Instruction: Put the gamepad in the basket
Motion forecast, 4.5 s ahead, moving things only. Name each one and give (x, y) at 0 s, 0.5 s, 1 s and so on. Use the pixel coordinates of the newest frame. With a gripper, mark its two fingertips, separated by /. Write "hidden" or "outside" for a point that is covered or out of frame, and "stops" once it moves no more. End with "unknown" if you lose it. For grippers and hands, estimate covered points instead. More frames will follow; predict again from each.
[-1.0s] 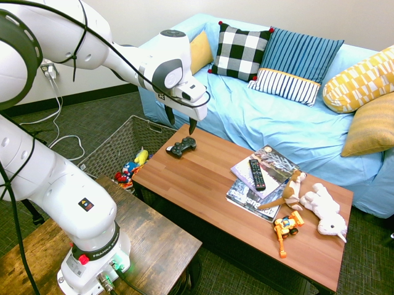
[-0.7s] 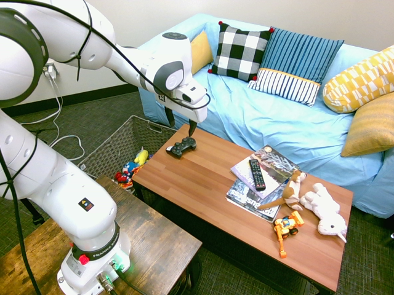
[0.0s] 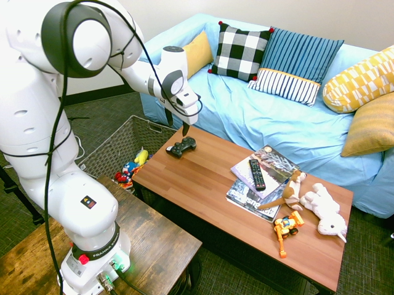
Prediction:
black gamepad: (181, 147) (181, 147) (181, 147) (181, 147) (181, 147) (182, 146) (178, 140) (158, 129) (134, 133) (129, 141)
gripper: (184, 134)/(172, 125) (185, 138)/(175, 129) (188, 145)/(180, 136) (187, 151)/(179, 142) (189, 153)/(181, 144) (188, 151)/(183, 144) (186, 139)/(180, 133) (165, 128)/(158, 122) (140, 131)/(133, 127) (133, 142)/(126, 138)

